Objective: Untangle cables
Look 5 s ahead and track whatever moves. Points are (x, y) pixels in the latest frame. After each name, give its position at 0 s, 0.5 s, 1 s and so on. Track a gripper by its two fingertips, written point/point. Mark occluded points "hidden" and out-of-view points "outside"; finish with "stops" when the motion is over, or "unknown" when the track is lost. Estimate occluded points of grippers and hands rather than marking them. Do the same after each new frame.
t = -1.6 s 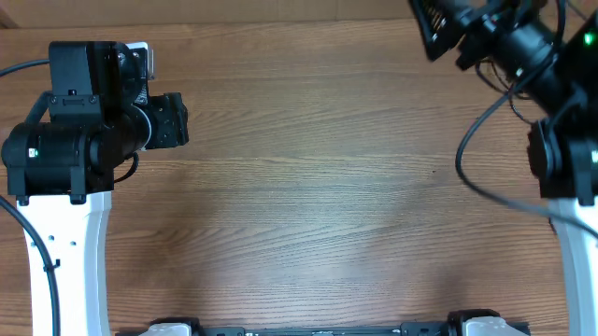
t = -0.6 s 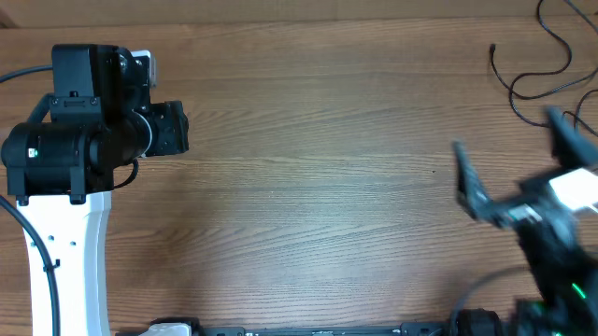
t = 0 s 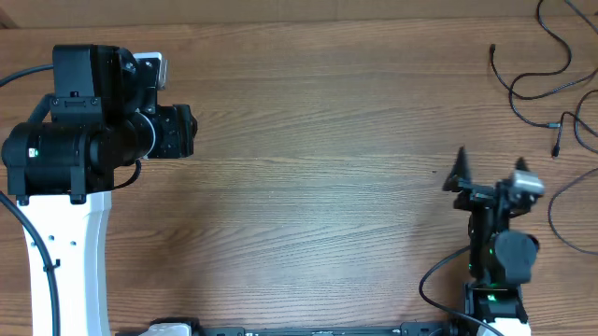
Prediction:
robot's right gripper: (467, 149)/(520, 159) (454, 156)/(511, 157) (448, 159)/(503, 159) (437, 172)/(488, 172) (425, 205)/(470, 206) (423, 214)/(467, 214) (423, 214)/(467, 215) (432, 195)/(480, 196) (442, 186)/(495, 186) stops

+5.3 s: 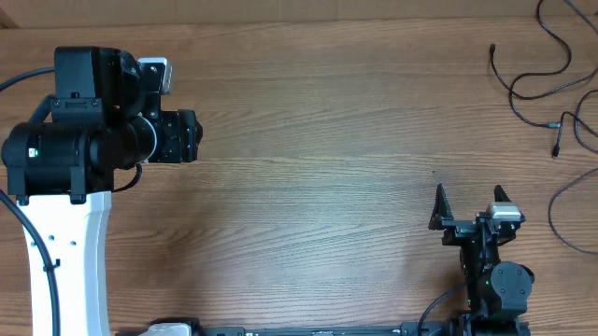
robot's left gripper: (163, 131)/(201, 131) (153, 128)/(210, 129) (151, 98)/(209, 100) (158, 87)/(218, 106) (174, 167)/(227, 183) (186, 193)/(234, 208) (175, 193)/(225, 205) (152, 203)/(201, 196) (156, 201)/(205, 198) stops

